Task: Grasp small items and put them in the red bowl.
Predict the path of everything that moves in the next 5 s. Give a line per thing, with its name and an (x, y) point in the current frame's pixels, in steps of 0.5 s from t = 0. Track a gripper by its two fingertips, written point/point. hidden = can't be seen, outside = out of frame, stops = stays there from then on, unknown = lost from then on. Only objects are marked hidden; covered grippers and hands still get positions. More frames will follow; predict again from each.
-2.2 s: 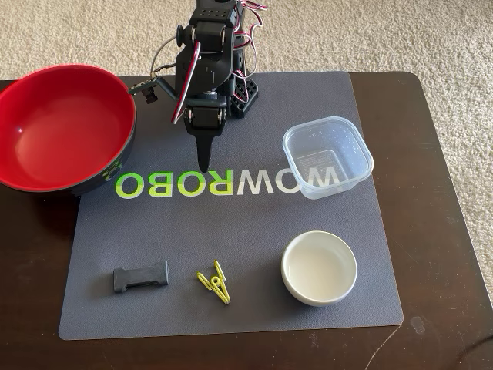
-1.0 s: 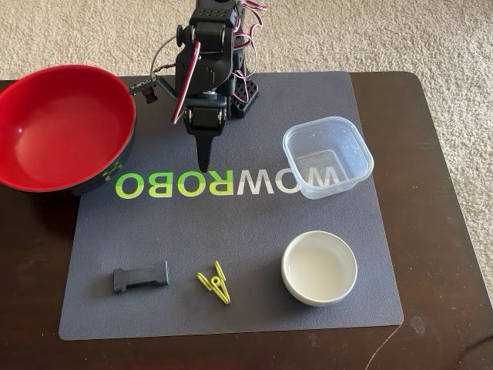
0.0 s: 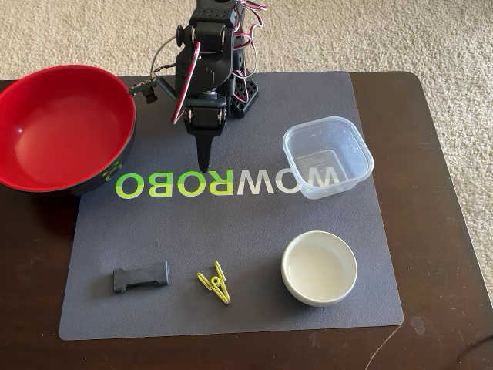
clear plastic container: (327, 156) (327, 156) (327, 156) (327, 156) (327, 156) (327, 156) (319, 159) (229, 144) (103, 118) (60, 127) (65, 140)
black robot gripper: (204, 171)/(204, 168) (205, 171)/(205, 168) (208, 177)/(204, 174) (254, 154)/(229, 156) (302, 134)/(263, 140) (301, 143)/(265, 152) (285, 159)/(271, 166) (210, 132)/(211, 128) (115, 101)/(125, 98) (112, 104)/(119, 100) (207, 197)/(185, 185)

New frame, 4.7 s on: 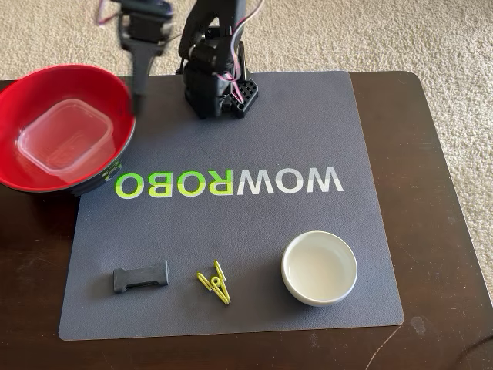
small white bowl: (319, 268) (319, 268) (319, 268) (320, 265) (205, 225) (100, 135) (71, 132) (65, 140) stops
yellow wire clip: (216, 283) (216, 283) (216, 283) (216, 283) (216, 283) (216, 283) (216, 283) (216, 283) (216, 283) (216, 284) (173, 204)
black robot gripper: (137, 113)/(139, 109) (253, 252)/(216, 236) (299, 251)/(266, 245) (300, 248)/(288, 247) (202, 204)/(201, 199) (116, 122)/(120, 116) (77, 108)/(97, 95) (141, 131)/(142, 125) (173, 272)/(163, 244) (197, 308)/(209, 275) (207, 294)/(217, 277)

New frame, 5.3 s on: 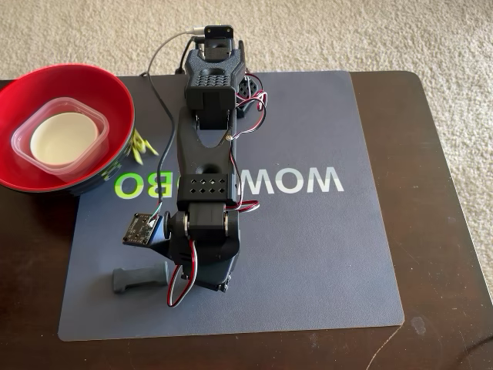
yellow wire clip: (140, 145) hidden hidden hidden hidden hidden hidden hidden (137, 133) stops
dark gray plastic piece: (141, 277) (141, 277) (142, 276) (143, 276) (143, 277) (140, 273) (127, 249) (115, 187) (102, 125) (97, 100) (96, 99)
black robot gripper: (211, 283)/(215, 278) (155, 274)/(151, 251) (139, 282)/(139, 258) (123, 289)/(127, 264) (133, 289)/(134, 267) (140, 285)/(139, 265) (135, 259)/(132, 242) (125, 206)/(125, 188) (115, 153)/(119, 134) (140, 156)/(137, 136) (189, 196)/(171, 174)

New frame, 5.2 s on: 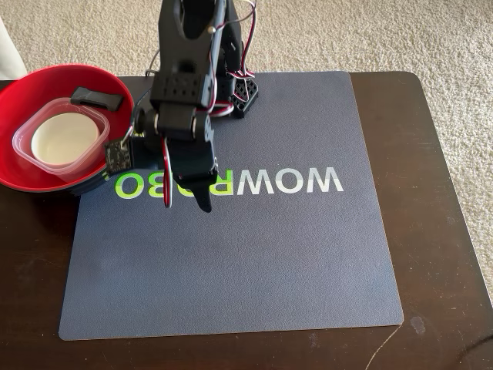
yellow wire clip: (137, 133) hidden hidden hidden (220, 182) (220, 182) (220, 182) (221, 182) (221, 184) (215, 193) (199, 202)
black robot gripper: (209, 212)/(185, 190) (186, 207)/(157, 183) (176, 212)/(153, 184) (183, 212)/(159, 186) (196, 210)/(176, 188) (225, 193)/(194, 186) (241, 185)/(199, 186) (250, 185)/(211, 187) (242, 186)/(214, 187) (227, 190)/(212, 189) (216, 199)/(196, 193)

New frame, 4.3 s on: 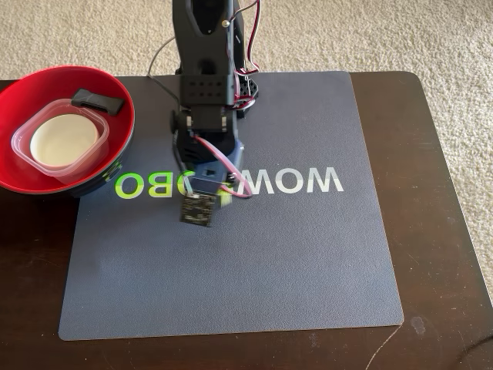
yellow wire clip: (221, 190) (203, 200) (195, 203) (188, 203) (184, 203) (123, 138) (84, 143) (67, 153) stops
black robot gripper: (230, 187)/(218, 188) (219, 195)/(200, 192) (211, 207)/(188, 195) (201, 216)/(179, 198) (192, 211)/(180, 198) (120, 152)/(120, 137) (70, 127)/(85, 103) (92, 130)/(105, 111) (166, 156)/(168, 150) (194, 173)/(194, 169) (201, 179)/(199, 175)

